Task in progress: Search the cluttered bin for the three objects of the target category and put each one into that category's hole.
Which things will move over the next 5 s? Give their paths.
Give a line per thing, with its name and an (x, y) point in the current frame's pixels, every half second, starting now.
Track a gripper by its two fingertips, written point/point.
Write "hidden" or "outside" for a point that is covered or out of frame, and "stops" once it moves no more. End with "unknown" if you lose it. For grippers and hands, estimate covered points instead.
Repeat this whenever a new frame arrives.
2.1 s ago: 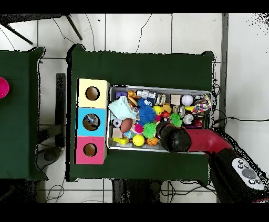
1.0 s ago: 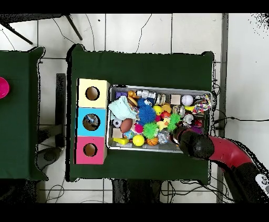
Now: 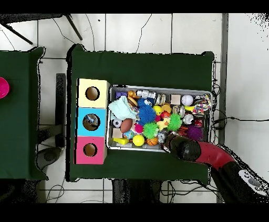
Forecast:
shiny plastic-wrapped ball: (164, 137) (164, 137) (167, 137) (169, 137) (170, 137) (170, 136) (169, 137) (169, 138) (169, 139) (167, 137) (165, 136)
gripper: (162, 143)/(166, 136) (164, 143)/(167, 136) (170, 142)/(173, 135) (171, 141)/(174, 135) (171, 141)/(174, 135) (171, 140)/(174, 134) (172, 136)/(173, 136) (172, 139)/(172, 139) (173, 141)/(173, 141) (172, 144)/(172, 144) (170, 144)/(170, 144)

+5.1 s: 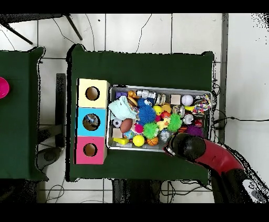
gripper: (170, 144)/(170, 144) (169, 146)/(169, 146) (169, 145)/(169, 145) (169, 141)/(171, 138) (169, 141)/(174, 136) (171, 139)/(175, 134) (175, 134)/(180, 128) (176, 129)/(181, 124) (173, 129)/(178, 124) (169, 132)/(174, 127) (172, 134)/(176, 128)

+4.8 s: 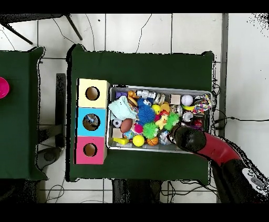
gripper: (170, 134)/(175, 128) (173, 134)/(178, 128) (171, 138)/(176, 131) (167, 140)/(171, 134) (159, 141)/(163, 135) (158, 141)/(163, 135) (159, 142)/(163, 136) (162, 143)/(166, 137) (165, 143)/(170, 137) (170, 143)/(174, 137) (172, 142)/(177, 137)

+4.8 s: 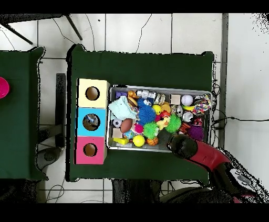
gripper: (171, 143)/(176, 137) (175, 140)/(177, 138) (178, 140)/(178, 140) (176, 142)/(176, 142) (168, 147)/(168, 147) (165, 148)/(165, 148) (171, 146)/(171, 146) (180, 140)/(180, 140) (185, 131)/(185, 131) (189, 121)/(189, 121) (186, 121)/(186, 121)

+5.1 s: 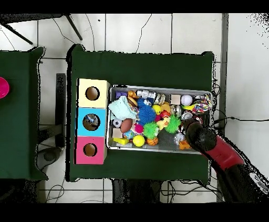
gripper: (185, 121)/(185, 121) (177, 125)/(183, 120) (177, 133)/(182, 127) (182, 134)/(188, 129) (183, 137)/(188, 131) (179, 140)/(184, 135) (177, 145)/(183, 139) (180, 145)/(185, 139) (180, 144)/(185, 139) (180, 142)/(185, 137) (182, 136)/(182, 135)

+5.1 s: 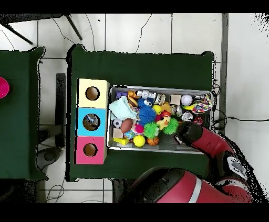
green spiky ball with eyes: (171, 126) (170, 126) (170, 125) (169, 124) (168, 123) (166, 121) (167, 128) stops
yellow plush chicken: (163, 122) (163, 122) (163, 122) (162, 121) (162, 120) (159, 118) (160, 121) stops
gripper: (182, 136)/(182, 135) (182, 135)/(182, 135) (179, 133)/(179, 132) (177, 129)/(177, 129) (177, 128)/(177, 128) (173, 121)/(173, 121) (166, 112)/(166, 112) (154, 101)/(154, 101) (146, 99)/(149, 97) (146, 99)/(153, 96) (156, 100)/(164, 96)

